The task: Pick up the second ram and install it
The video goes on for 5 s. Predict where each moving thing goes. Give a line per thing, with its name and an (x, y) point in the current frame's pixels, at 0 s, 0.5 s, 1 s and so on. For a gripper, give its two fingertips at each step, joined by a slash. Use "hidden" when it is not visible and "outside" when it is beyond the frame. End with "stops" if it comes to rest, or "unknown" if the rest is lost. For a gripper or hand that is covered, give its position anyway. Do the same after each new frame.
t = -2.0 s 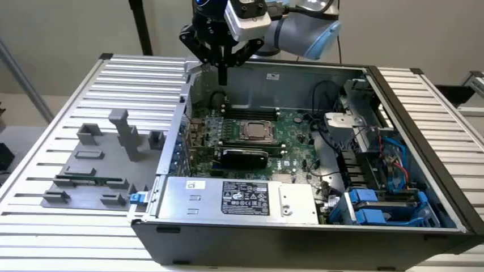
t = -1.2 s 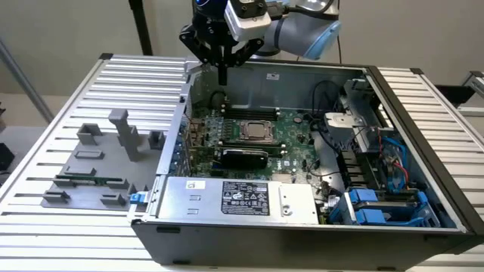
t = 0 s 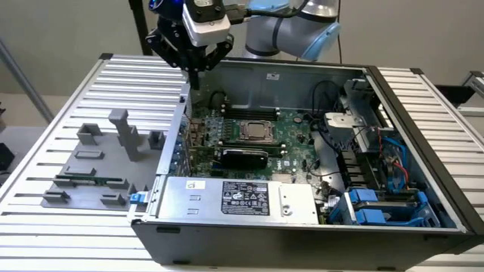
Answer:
gripper: (195, 89)/(195, 89) (181, 91)/(181, 91) (167, 94)/(167, 94) (153, 95)/(153, 95) (138, 97)/(138, 97) (124, 99)/(124, 99) (109, 101)/(109, 101) (96, 105)/(96, 105) (82, 109)/(82, 109) (70, 114)/(70, 114) (63, 117)/(63, 117)

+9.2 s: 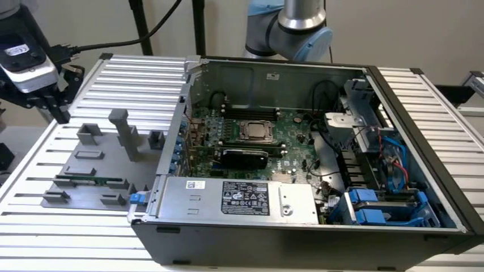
gripper: (67, 121)/(67, 121) (67, 123)/(67, 123) (68, 124)/(68, 124) (68, 126)/(68, 126) (68, 128)/(68, 128) (69, 129)/(69, 129) (69, 131)/(69, 131) (70, 132)/(70, 132) (70, 133)/(70, 133) stops

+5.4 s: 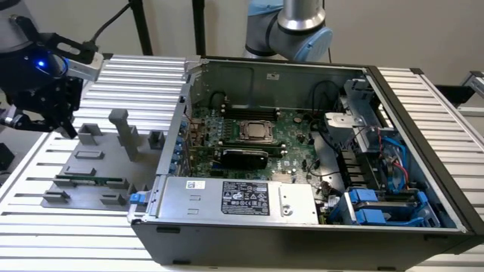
gripper: (71, 137)/(71, 137) (72, 138)/(72, 138) (73, 140)/(73, 140) (73, 141)/(73, 141) (79, 129)/(64, 152) (84, 124)/(61, 160) (85, 127)/(63, 162) (86, 131)/(65, 166) (88, 134)/(67, 170) (90, 138)/(70, 174) (92, 142)/(71, 178)

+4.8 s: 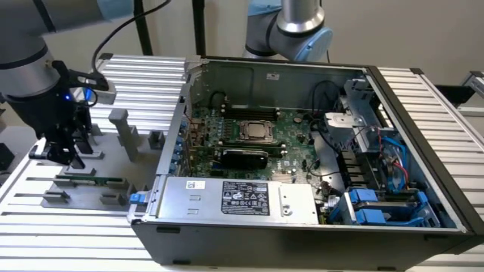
gripper: (91, 141)/(71, 176) (92, 145)/(72, 180) (94, 148)/(74, 184) (95, 151)/(77, 186) (97, 153)/(79, 189) (99, 156)/(81, 192) (100, 159)/(82, 194) (100, 160)/(83, 195) (100, 161)/(82, 196) (99, 162)/(82, 197) (93, 182)/(93, 182)

